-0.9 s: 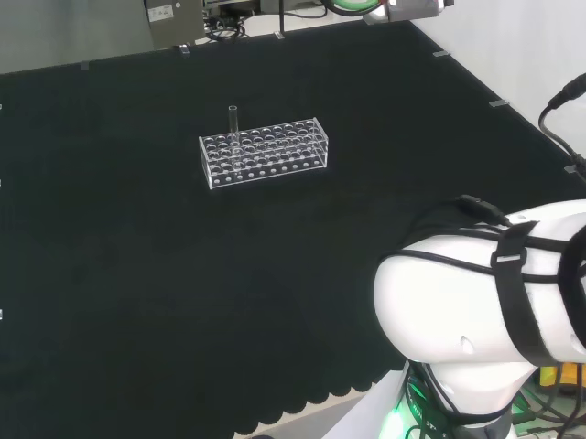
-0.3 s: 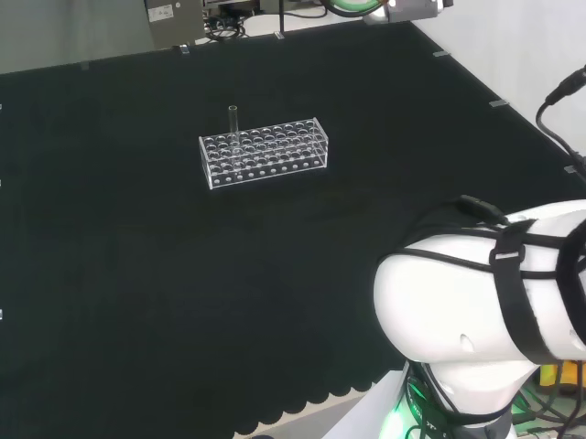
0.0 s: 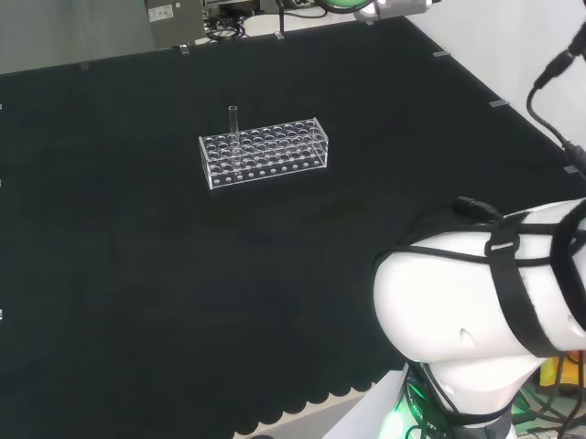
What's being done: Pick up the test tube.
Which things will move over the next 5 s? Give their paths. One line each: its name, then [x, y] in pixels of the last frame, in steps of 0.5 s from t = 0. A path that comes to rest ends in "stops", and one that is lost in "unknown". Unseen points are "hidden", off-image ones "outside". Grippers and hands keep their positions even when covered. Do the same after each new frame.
robot's hand: outside outside [244, 14] [228, 44] [227, 74] [229, 97] [233, 113] [234, 116] [227, 119] [227, 122] [210, 123]

